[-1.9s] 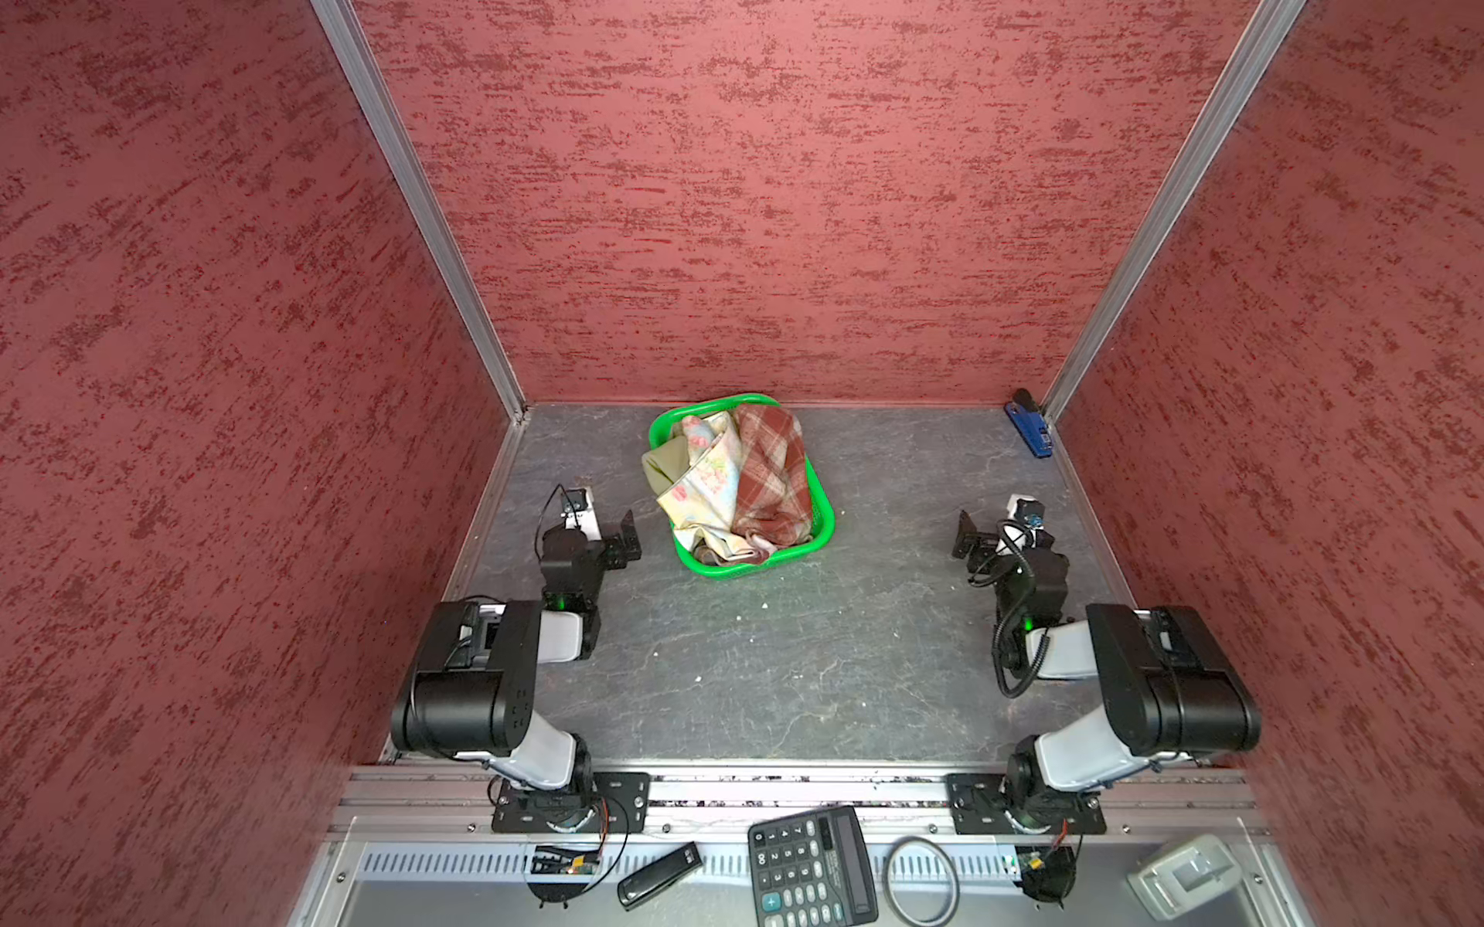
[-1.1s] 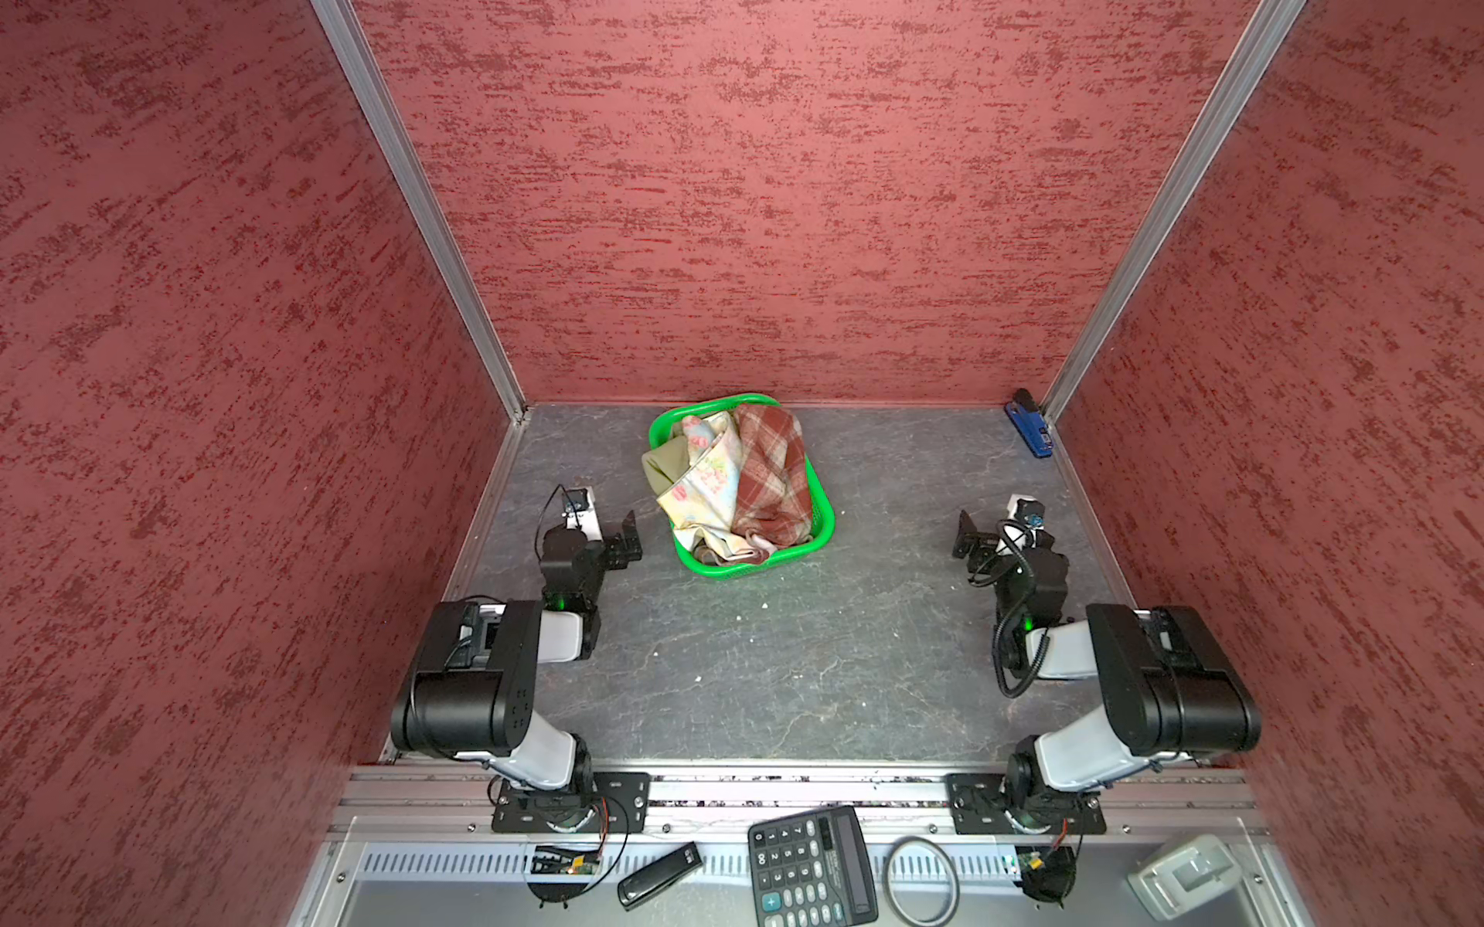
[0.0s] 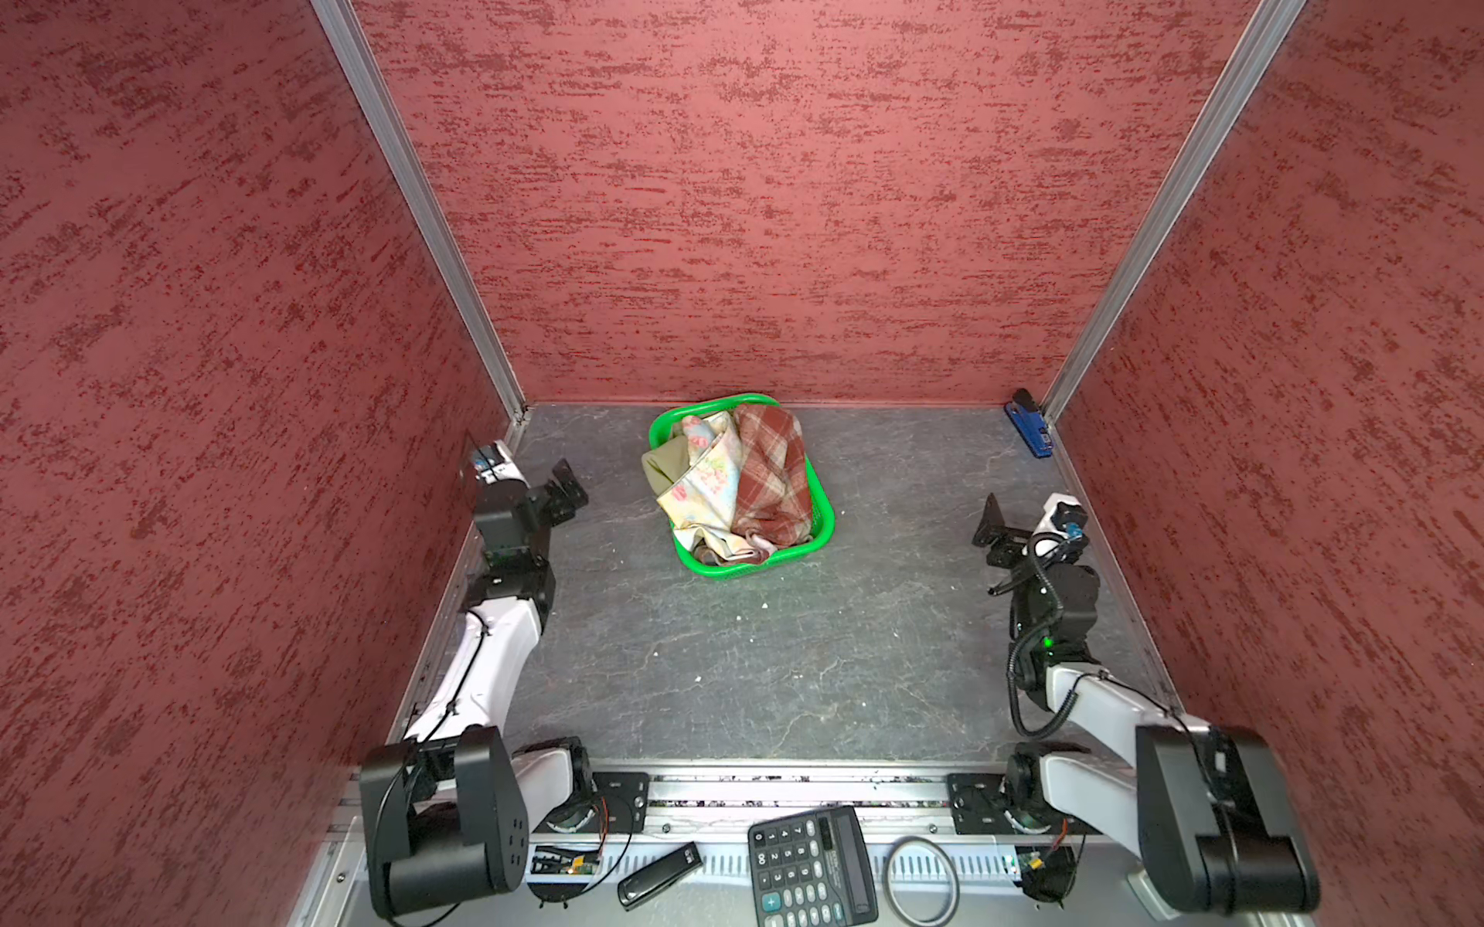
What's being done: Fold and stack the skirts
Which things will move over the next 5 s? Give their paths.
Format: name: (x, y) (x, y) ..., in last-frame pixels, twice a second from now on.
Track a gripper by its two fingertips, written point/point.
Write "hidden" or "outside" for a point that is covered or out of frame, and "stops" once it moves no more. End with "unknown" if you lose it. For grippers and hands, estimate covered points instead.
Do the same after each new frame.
green plastic basket: (740, 484) (740, 484) (740, 484) (692, 490) (663, 494) (663, 494) (635, 486) (584, 475) (559, 474) (550, 475) (538, 475)
red plaid skirt: (768, 477) (768, 477) (768, 477) (720, 489) (691, 496) (691, 496) (667, 489) (614, 476) (591, 473) (582, 473) (573, 475)
pastel floral skirt: (707, 489) (707, 489) (707, 489) (661, 489) (631, 486) (628, 482) (602, 475) (548, 469) (524, 468) (515, 468) (506, 468)
olive green skirt: (686, 468) (686, 468) (686, 468) (649, 467) (626, 466) (626, 466) (602, 458) (546, 455) (523, 454) (515, 454) (509, 452)
robot's left gripper: (511, 489)/(566, 464) (583, 511)/(632, 485) (652, 537)/(698, 520) (600, 531)/(639, 512) (624, 487)/(677, 475) (765, 521)/(814, 529) (737, 508)/(782, 508) (682, 473)/(724, 464) (660, 475)/(704, 469) (642, 486)/(688, 480) (631, 495)/(678, 488)
robot's right gripper: (991, 497)/(1050, 509) (854, 450)/(895, 452) (826, 488)/(866, 489) (836, 474)/(879, 475) (865, 477)/(910, 482) (948, 462)/(992, 480) stops

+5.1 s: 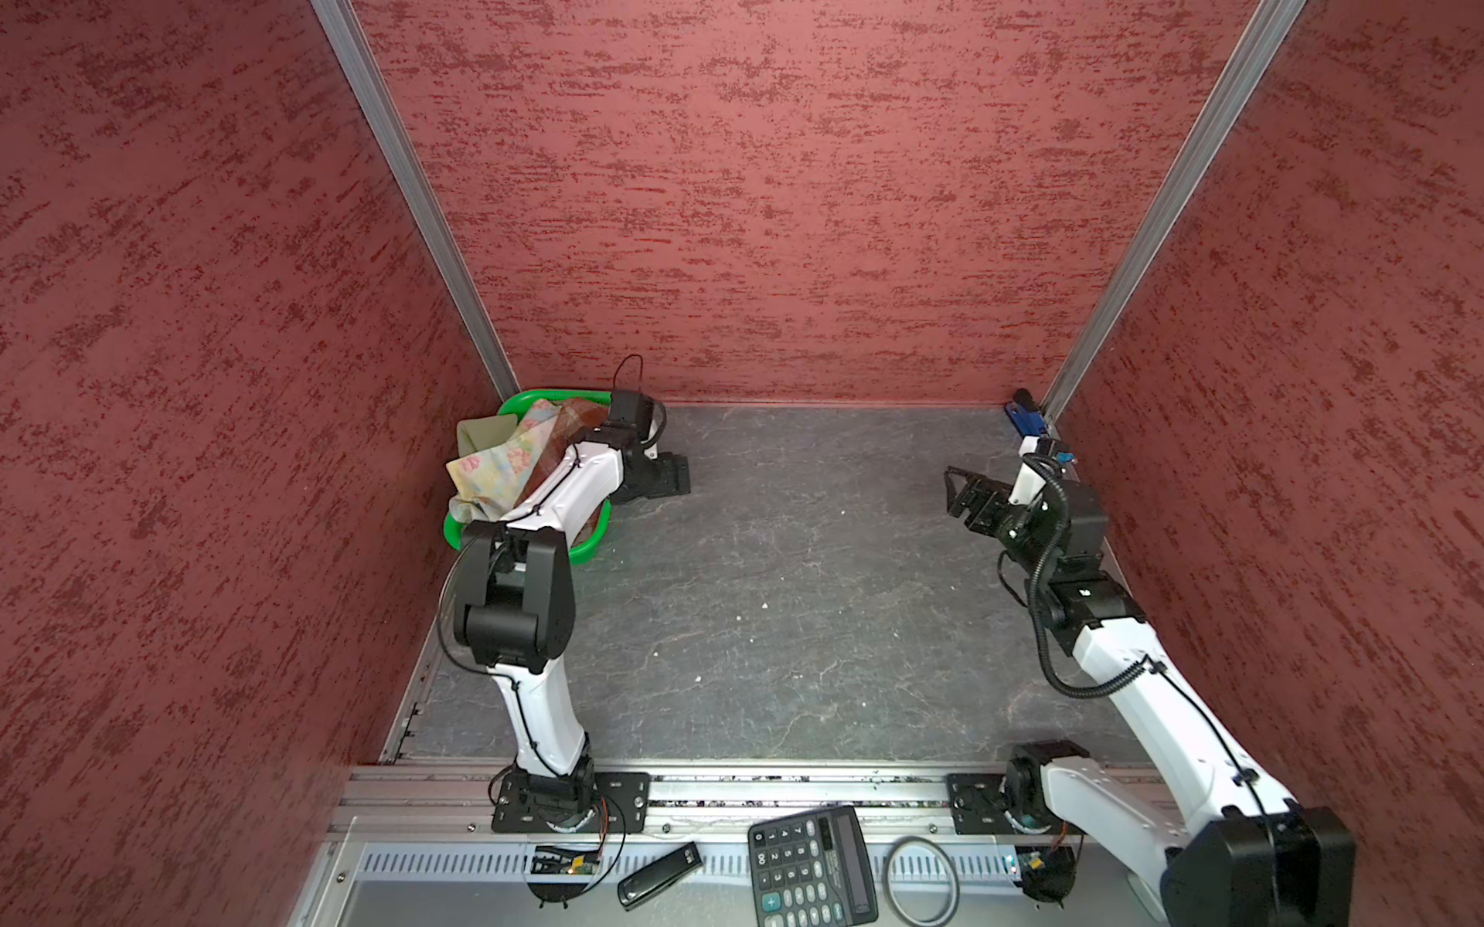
red plaid skirt: (570, 475) (575, 475) (574, 473) (600, 466) (749, 466) (902, 547) (902, 547) (902, 544) (900, 529) (900, 518) (868, 459)
pastel floral skirt: (503, 468) (503, 468) (503, 468) hidden (531, 475) (545, 480) stops
robot's left gripper: (639, 491)/(687, 484) (549, 475)/(601, 456) (563, 465)/(564, 465) (597, 355)/(599, 355) (807, 349)/(809, 349) (798, 393)/(846, 392) (752, 493)/(798, 487) (750, 503)/(795, 495) (770, 514)/(807, 501) (815, 525)/(831, 520) (758, 405)/(759, 405)
robot's right gripper: (948, 470)/(991, 485) (901, 487)/(943, 494) (869, 489)/(913, 490) (887, 459)/(936, 465) (994, 420)/(1043, 444) (1004, 439)/(1053, 463) (919, 507)/(959, 521) (918, 518)/(920, 518) (938, 459)/(940, 459) (948, 421)/(950, 421) (982, 395)/(984, 395)

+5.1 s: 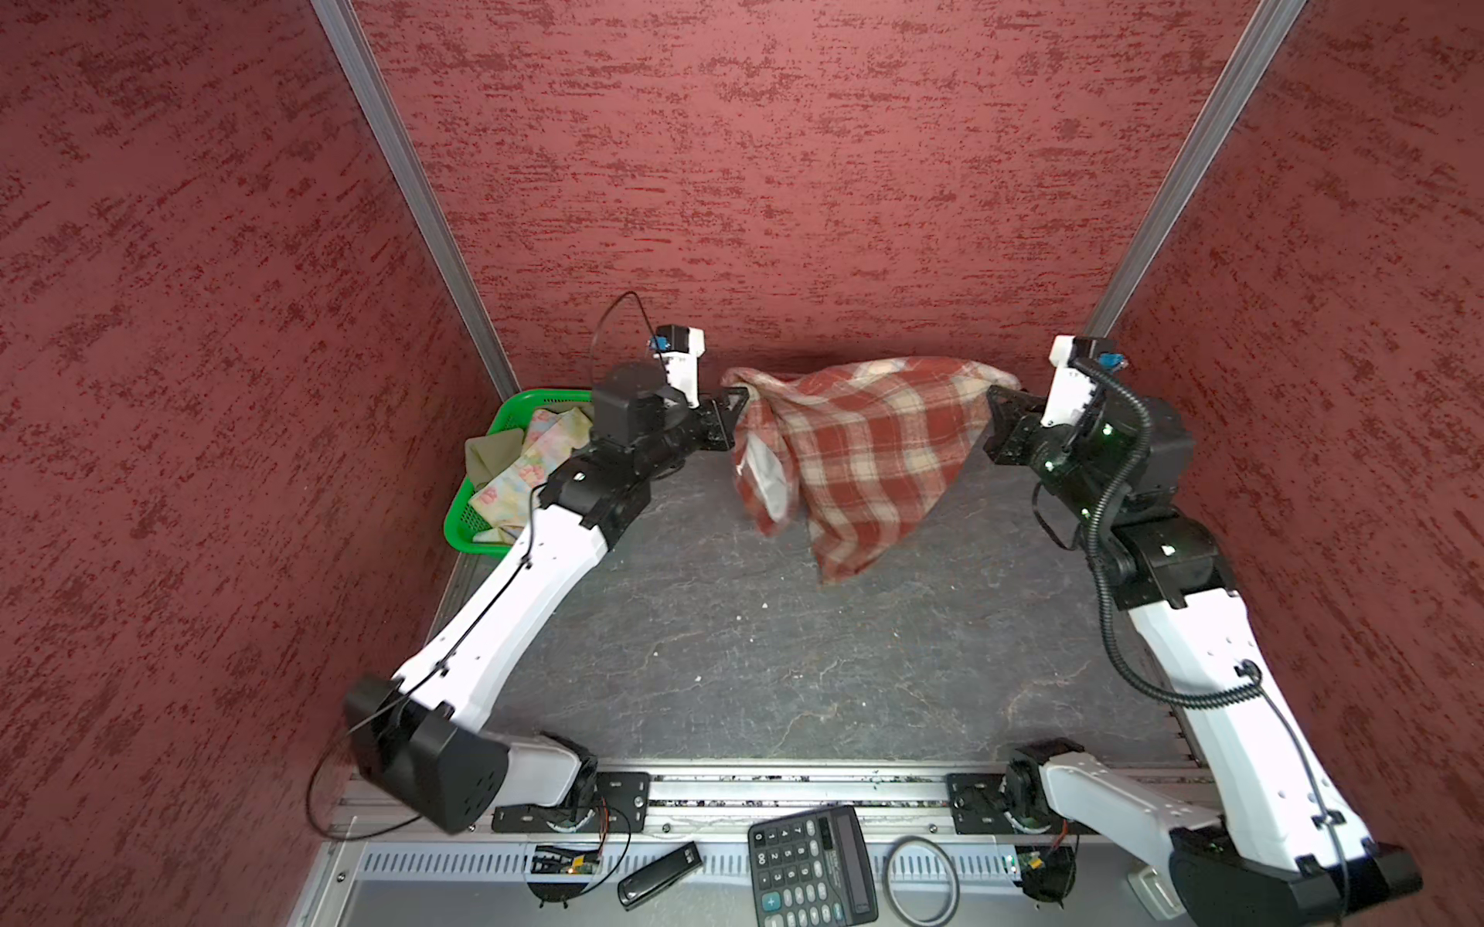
red plaid skirt: (863, 450) (867, 491) (842, 459) (839, 452) (824, 532) (823, 538) (823, 538) (823, 538) (823, 538) (829, 527) (868, 503)
robot's left gripper: (746, 395)/(748, 395) (701, 440)/(703, 441) (723, 374)/(725, 374) (714, 489)/(717, 489) (688, 503)/(737, 501) (685, 557)/(732, 547) (683, 628)/(723, 612) (707, 624)/(708, 624) (707, 622)/(708, 621) (713, 589)/(714, 589) (708, 467)/(709, 467)
robot's right gripper: (992, 391)/(994, 391) (1042, 391)/(1045, 391) (971, 329)/(973, 329) (977, 453)/(980, 453) (955, 506)/(998, 526) (922, 549)/(958, 568) (937, 576)/(974, 601) (939, 614)/(972, 642) (940, 628)/(959, 651) (958, 583)/(959, 585) (1069, 409)/(1071, 410)

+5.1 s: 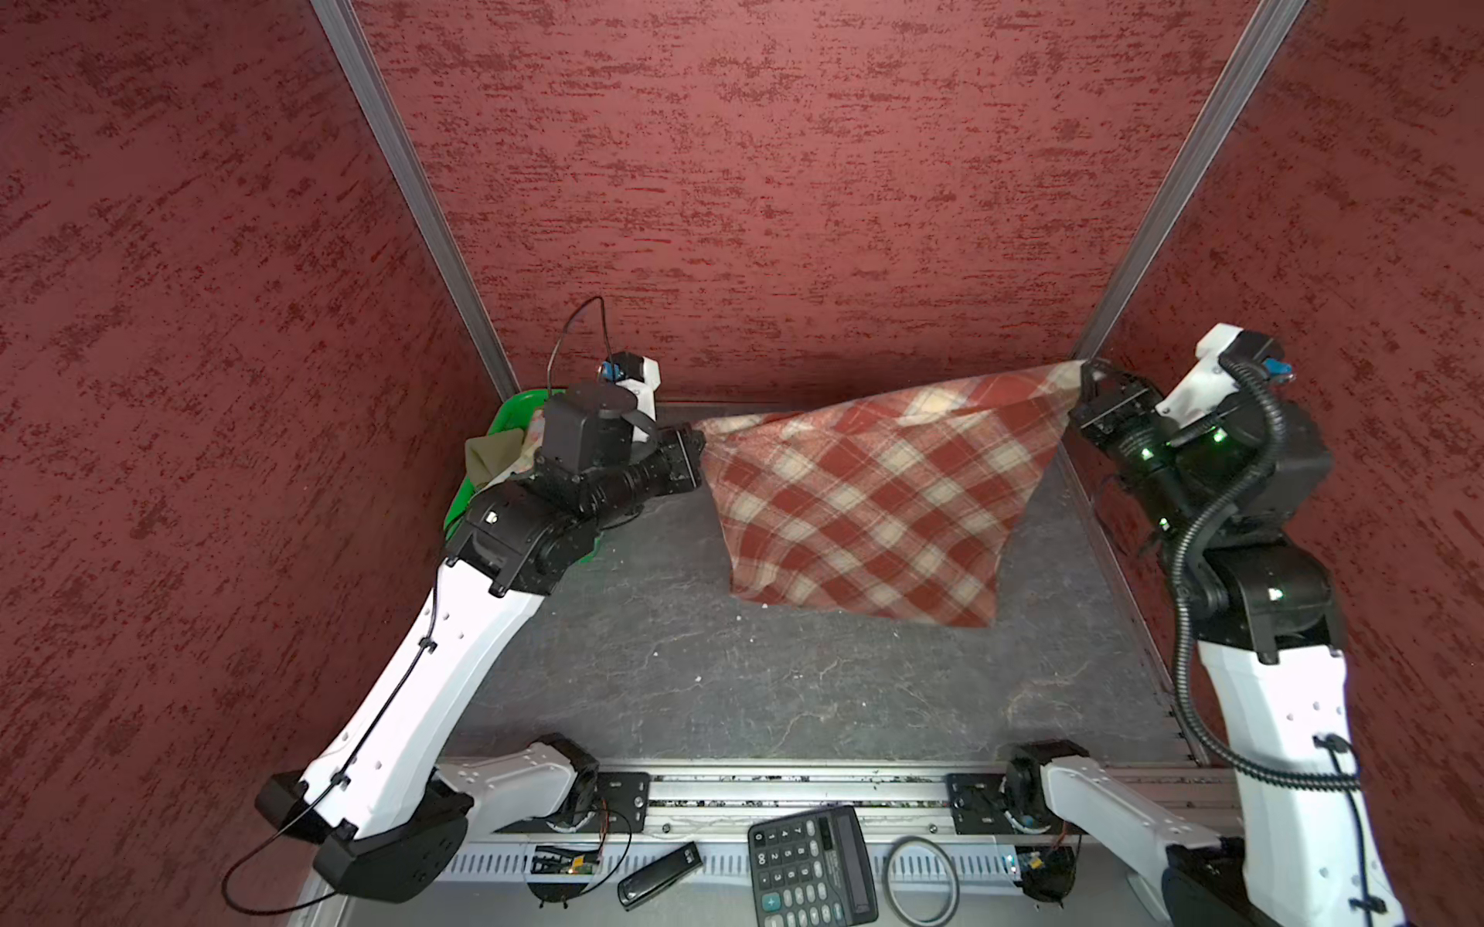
red plaid skirt: (879, 496) (851, 431) (834, 514) (831, 552) (836, 561) (840, 566) stops
robot's left gripper: (699, 439)/(701, 439) (689, 363)/(691, 363) (711, 531)/(712, 531) (731, 635)/(732, 634) (681, 655)/(723, 642) (708, 597)/(746, 579) (697, 539)/(737, 522) (703, 500)/(734, 488) (713, 494)/(714, 494) (689, 536)/(690, 536) (704, 569)/(743, 559)
robot's right gripper: (1088, 366)/(1090, 368) (1024, 287)/(1026, 288) (997, 509)/(999, 511) (980, 606)/(982, 608) (985, 608)/(987, 610) (968, 568)/(1012, 600) (930, 467)/(973, 486) (894, 459)/(930, 471) (866, 486)/(899, 499) (820, 463)/(853, 475) (778, 442)/(811, 453)

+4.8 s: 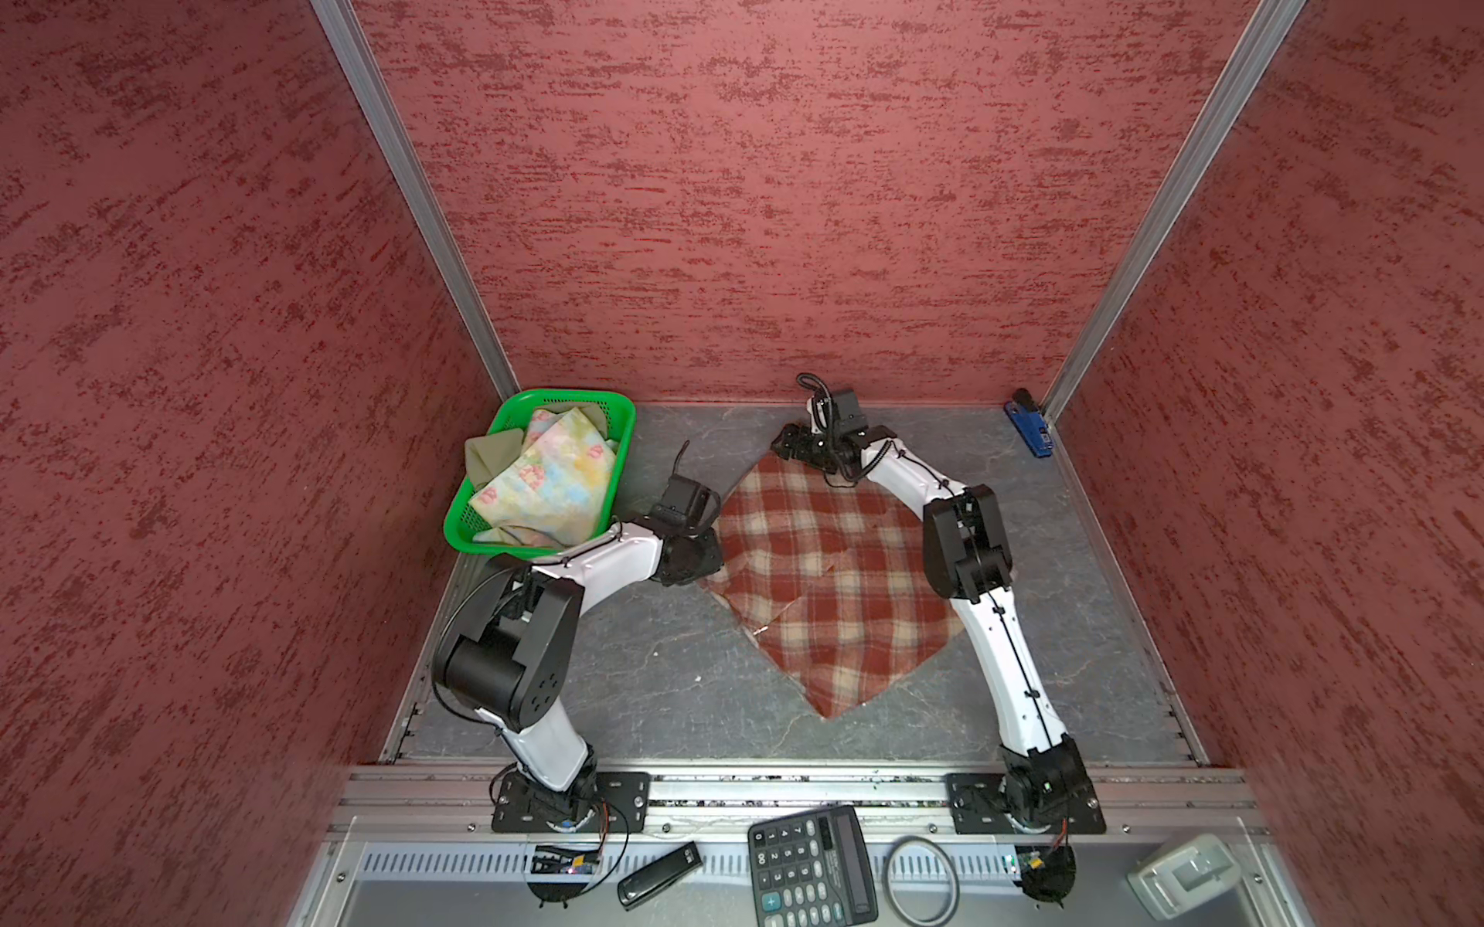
robot's left gripper: (701, 567)/(716, 561) (712, 558)/(760, 557) (701, 530)/(748, 535) (682, 538)/(726, 539) (678, 543)/(722, 543) (699, 554)/(709, 555) (713, 618)/(746, 623) (684, 559)/(731, 554) (680, 593)/(722, 590) (701, 583)/(717, 581) (749, 587)/(750, 587)
robot's right gripper: (777, 443)/(809, 454) (856, 426)/(892, 444) (925, 534)/(958, 565) (946, 587)/(976, 623) (941, 606)/(967, 640) (939, 584)/(946, 593) (927, 500)/(951, 520) (943, 527)/(976, 555) (946, 539)/(974, 561) (940, 531)/(951, 541) (948, 513)/(948, 514)

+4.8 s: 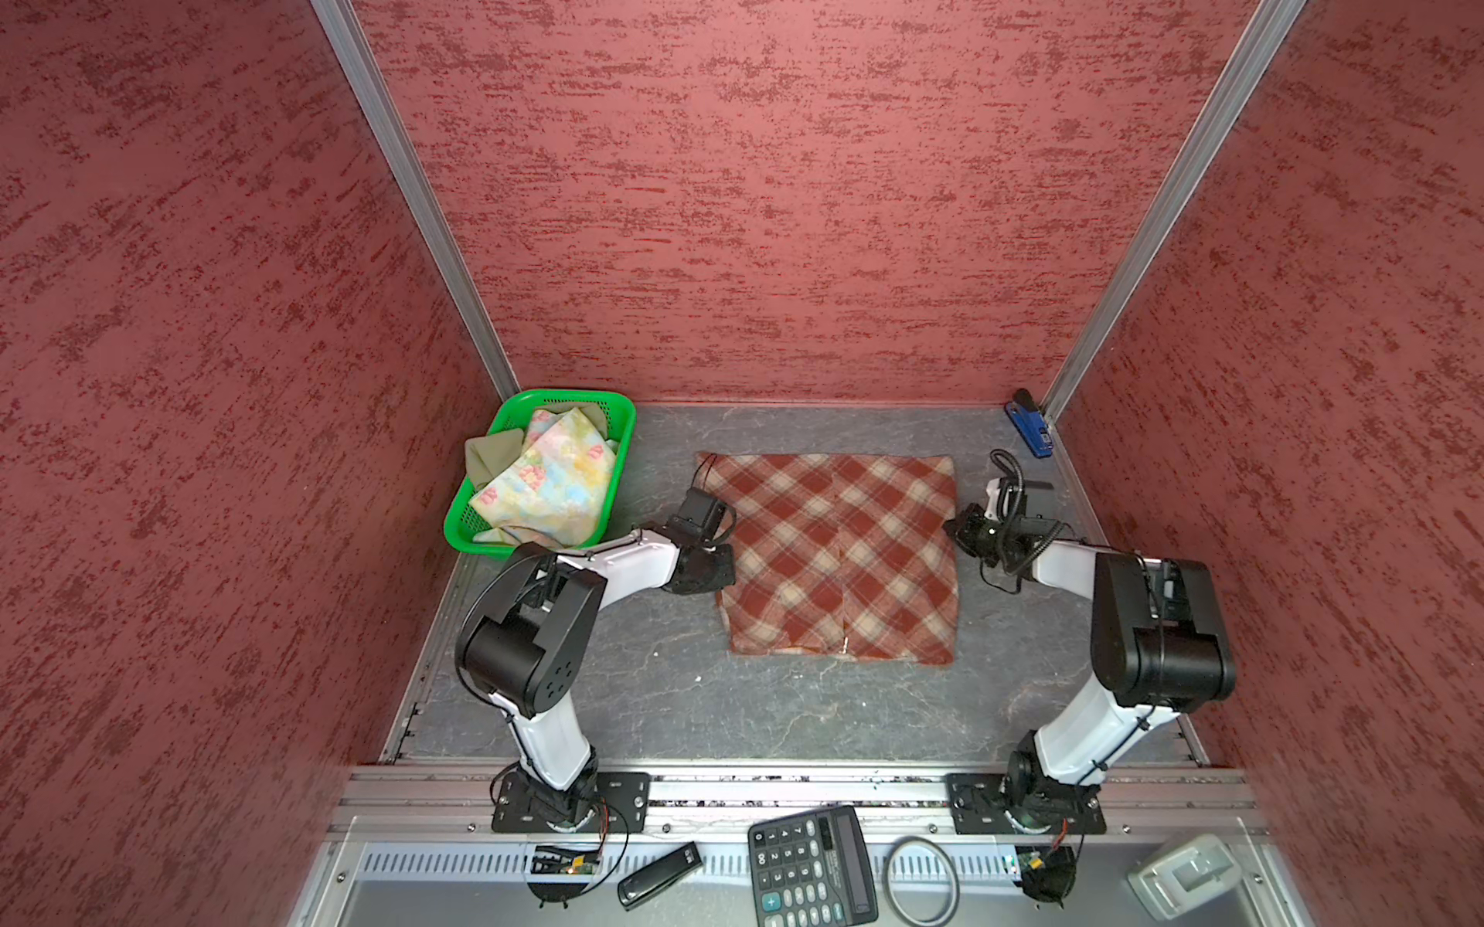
red plaid skirt: (837, 554) (852, 555) (847, 562) (828, 569) (827, 567) (826, 565) (822, 563) (818, 560) (816, 559) (816, 559) (807, 568)
robot's left gripper: (722, 580)/(724, 580) (783, 607)/(784, 607) (784, 612)/(785, 612) (774, 615)/(778, 614) (776, 612)/(782, 611) (777, 612)/(782, 610) (771, 609)/(779, 606) (750, 619)/(775, 609) (750, 650)/(776, 638) stops
robot's right gripper: (945, 525)/(946, 525) (936, 479)/(937, 479) (824, 483)/(825, 484) (837, 482)/(875, 501) (891, 563)/(919, 579) (866, 555)/(867, 555) (818, 638)/(820, 638) (837, 610)/(863, 610) (822, 615)/(847, 614) (835, 637)/(837, 637) (816, 645)/(818, 644)

